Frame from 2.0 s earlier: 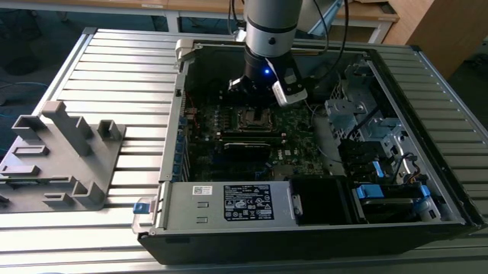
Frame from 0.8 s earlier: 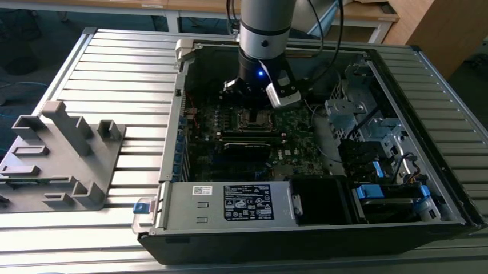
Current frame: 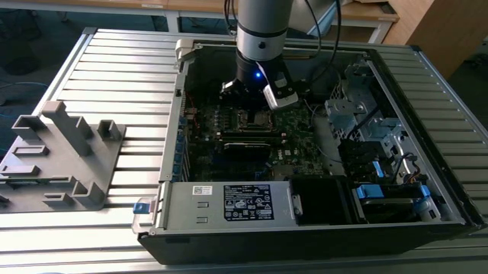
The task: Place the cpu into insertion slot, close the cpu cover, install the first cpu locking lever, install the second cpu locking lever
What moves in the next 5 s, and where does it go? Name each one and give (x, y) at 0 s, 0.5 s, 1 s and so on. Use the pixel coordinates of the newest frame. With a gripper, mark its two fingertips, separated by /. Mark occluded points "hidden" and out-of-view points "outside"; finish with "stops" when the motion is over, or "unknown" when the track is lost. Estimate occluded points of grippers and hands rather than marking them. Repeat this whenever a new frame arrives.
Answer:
gripper: (254, 120)/(254, 120) (253, 121)/(253, 121) (250, 122)/(250, 122) (250, 124)/(249, 124) (249, 124)/(249, 124) (249, 125)/(249, 125) (249, 125)/(249, 125) (249, 125)/(249, 125) (249, 125)/(249, 125) stops

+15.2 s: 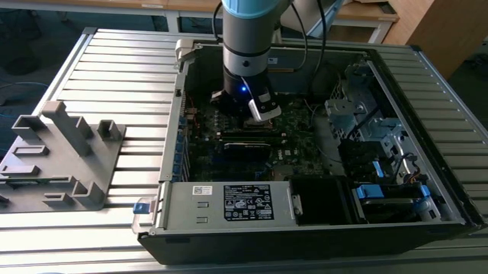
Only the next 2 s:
gripper: (243, 125)/(243, 125) (248, 125)/(247, 125) (250, 124)/(250, 124) (250, 122)/(250, 122) (253, 120)/(253, 120)

